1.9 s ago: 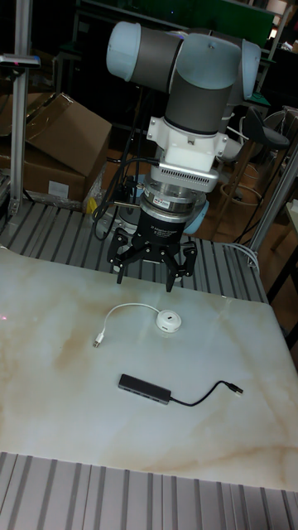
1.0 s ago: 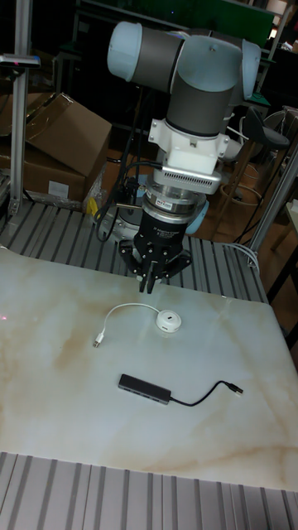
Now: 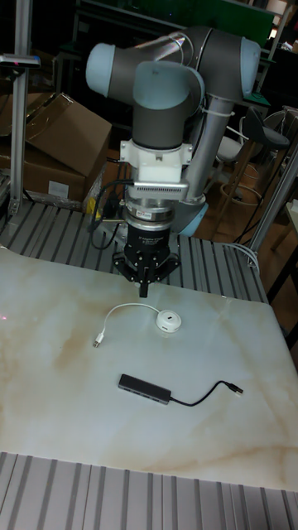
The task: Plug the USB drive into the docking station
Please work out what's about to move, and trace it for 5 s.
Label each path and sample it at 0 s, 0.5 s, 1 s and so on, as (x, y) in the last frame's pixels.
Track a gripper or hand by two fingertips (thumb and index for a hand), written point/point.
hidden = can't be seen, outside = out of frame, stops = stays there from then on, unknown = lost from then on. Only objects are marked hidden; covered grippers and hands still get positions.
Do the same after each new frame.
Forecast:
white round USB hub with cable and plug: (149, 321) (149, 321) (163, 325) (200, 337) (208, 339) (195, 329) (182, 319) (169, 313) (178, 320) (200, 334) (188, 322)
black two-finger gripper: (142, 297)/(145, 297) (134, 305)/(138, 305) (123, 307)/(127, 307) (120, 306)/(124, 307) (123, 312)/(127, 312) (130, 323)/(134, 323) (137, 331)/(141, 332) (147, 329)/(151, 330) (143, 325)/(153, 326) (128, 319)/(149, 320) (131, 325)/(152, 327)
human hand on the left: outside outside outside (213, 349)/(205, 337) (213, 347)/(207, 335) (207, 340)/(197, 325) (200, 333)/(187, 316) (191, 327)/(183, 312) (191, 326)/(186, 315) (197, 328)/(196, 322) (184, 305)/(181, 300)

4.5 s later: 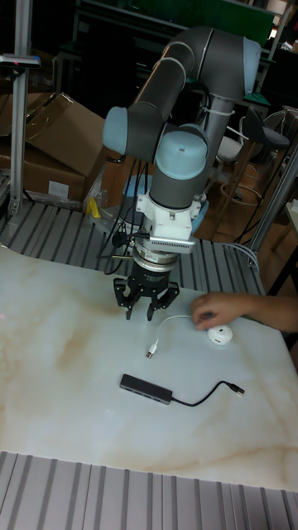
white round USB hub with cable and plug: (200, 334) (188, 322) (186, 314) (198, 310) (211, 307) (203, 309) (190, 311) (182, 313) (181, 313) stops
dark grey docking station: (147, 389) (147, 389) (148, 389) (150, 389) (152, 388) (154, 383) (155, 376) (154, 373) (151, 373) stops
black two-finger gripper: (128, 319)/(149, 320) (131, 325)/(152, 327) (132, 329)/(153, 331) (131, 329)/(151, 331) (130, 329)/(149, 331) (129, 330)/(147, 331) (127, 330)/(146, 331) (127, 330)/(145, 332) (127, 330)/(144, 332) (129, 331)/(143, 333) (131, 333)/(141, 334)
human hand on the left: (197, 328)/(196, 322) (184, 305)/(181, 300) (178, 294)/(173, 289) (183, 301)/(178, 296) (187, 309)/(182, 304) (183, 303)/(180, 301) (177, 294)/(176, 296) (173, 289)/(173, 292) (172, 288)/(172, 291) (174, 286)/(175, 290) (177, 285)/(177, 290)
human hand on the right: outside outside (210, 393)/(203, 410) (203, 397)/(198, 411) (195, 401)/(194, 412) (197, 393)/(195, 403) (201, 381)/(198, 392) (201, 376)/(197, 386) (196, 379)/(194, 386) stops

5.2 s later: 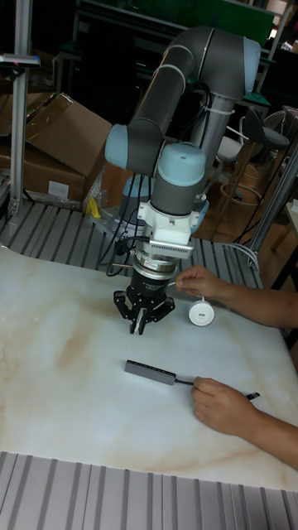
white round USB hub with cable and plug: (182, 310) (181, 311) (180, 312) (177, 313) (175, 314) (172, 314) (169, 314) (167, 314) (167, 314) (169, 316) (170, 319)
dark grey docking station: (151, 373) (151, 373) (151, 373) (151, 373) (151, 373) (157, 368) (162, 364) (171, 360) (179, 358) (177, 361) (176, 365)
black two-finger gripper: (132, 333)/(141, 334) (131, 332)/(142, 333) (129, 331)/(143, 333) (129, 330)/(139, 332) (128, 330)/(135, 332) (130, 332)/(136, 334) (132, 335)/(138, 336) (134, 336)/(141, 337) (138, 337)/(145, 336) (149, 341)/(154, 339) (159, 345)/(164, 342)
human hand on the left: (177, 284)/(178, 290) (177, 286)/(178, 291) (176, 287)/(177, 293) (175, 289)/(175, 294) (174, 290)/(173, 295) (181, 319)/(176, 322) (189, 347)/(179, 349) (188, 359)/(173, 355) (179, 350)/(160, 341) (177, 349)/(164, 342) (176, 349)/(168, 343)
human hand on the right: (196, 379)/(194, 386) (196, 379)/(194, 386) (196, 379)/(194, 386) (196, 379)/(189, 384) (197, 380)/(183, 382) (197, 379)/(187, 381) (197, 378)/(191, 380) (199, 377)/(195, 379) (200, 377)/(196, 380) (192, 381)/(186, 384) (183, 386)/(176, 388)

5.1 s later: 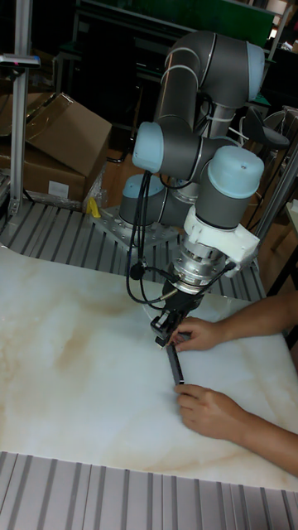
white round USB hub with cable and plug: (170, 319) (172, 318) (173, 320) (173, 321) (173, 322) (173, 323) stops
dark grey docking station: (176, 365) (165, 364) (164, 366) stops
black two-finger gripper: (159, 345)/(164, 342) (164, 343)/(170, 341) (166, 348)/(172, 346) (166, 351)/(173, 350) (166, 353)/(173, 353) (166, 355)/(173, 355) (166, 357)/(173, 357) stops
human hand on the left: (176, 349)/(168, 343) (175, 348)/(161, 341) (176, 349)/(159, 344) stops
human hand on the right: (183, 386)/(176, 388) (174, 385)/(166, 388) (174, 389)/(166, 392) stops

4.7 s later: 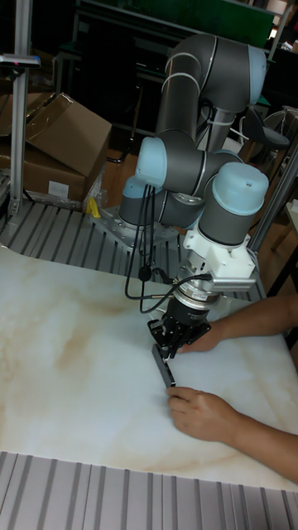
human hand on the right: (176, 388)/(168, 391) (176, 388)/(168, 391) (176, 388)/(168, 391) (180, 385)/(170, 391) stops

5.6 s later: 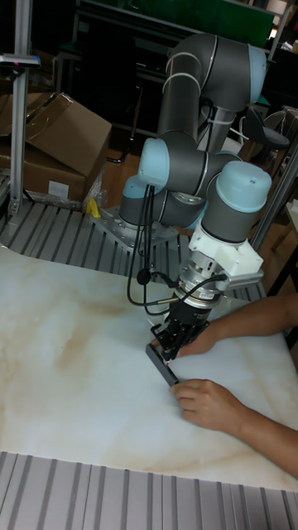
black two-finger gripper: (166, 360)/(173, 359) (166, 360)/(173, 359) (166, 360)/(173, 359) (166, 359)/(172, 358) (166, 358)/(172, 357) (167, 358)/(173, 357) (168, 358)/(175, 357) (166, 359)/(173, 358) (166, 361)/(173, 359) (168, 363)/(175, 362) (170, 366)/(177, 364)

